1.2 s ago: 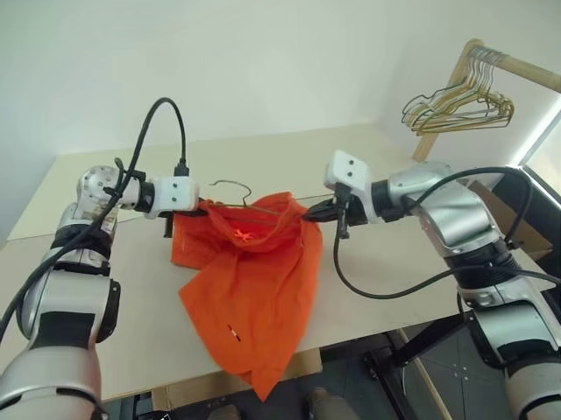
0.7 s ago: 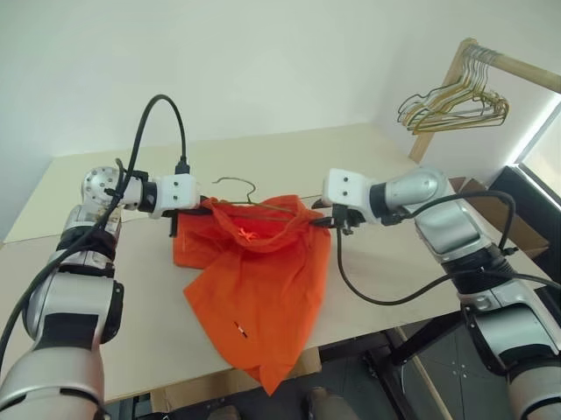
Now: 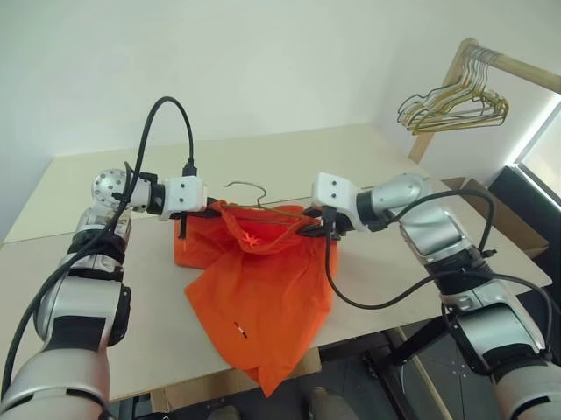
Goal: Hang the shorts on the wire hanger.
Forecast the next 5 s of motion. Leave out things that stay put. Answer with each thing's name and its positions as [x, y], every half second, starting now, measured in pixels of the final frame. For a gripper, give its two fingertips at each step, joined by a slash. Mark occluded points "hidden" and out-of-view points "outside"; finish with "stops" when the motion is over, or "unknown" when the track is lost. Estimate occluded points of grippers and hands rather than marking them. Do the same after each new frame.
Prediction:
orange shorts: [261, 283] [262, 283] [278, 276] [323, 256] [385, 236] [422, 223] [440, 217] [452, 216] [459, 223] [466, 230] [472, 232]
gold wire hanger: [259, 213] [261, 211] [283, 200] [353, 170] [442, 155] [497, 146] [524, 144] [538, 144] hidden hidden hidden
left gripper: [223, 204]/[222, 214] [227, 201]/[226, 219] [201, 176]/[209, 213] [220, 140]/[237, 180] [238, 129]/[257, 171] [242, 135]/[263, 176] [243, 144]/[265, 183] [245, 152]/[268, 191] [247, 155]/[269, 195] stops
right gripper: [302, 213]/[296, 232] [303, 220]/[299, 227] [323, 218]/[321, 223] [378, 203]/[376, 208] [447, 193]/[444, 198] [481, 180]/[478, 185] [496, 174]/[494, 179] [500, 171]/[497, 177] [491, 171]/[488, 177] [483, 171]/[479, 177] [518, 153]/[508, 170]

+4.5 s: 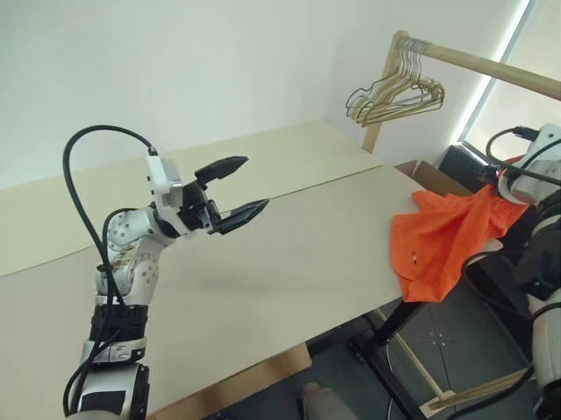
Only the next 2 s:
orange shorts: [466, 230] [472, 232] [475, 231] [492, 237] [529, 274]
left gripper: [249, 158]/[270, 199] [248, 158]/[270, 199] [248, 158]/[270, 199] [206, 176]/[232, 210] [169, 211]/[202, 239]
right gripper: [483, 171]/[479, 177] [518, 153]/[508, 170] [527, 120]/[508, 149] [428, 122]/[390, 147] [365, 175]/[330, 205]

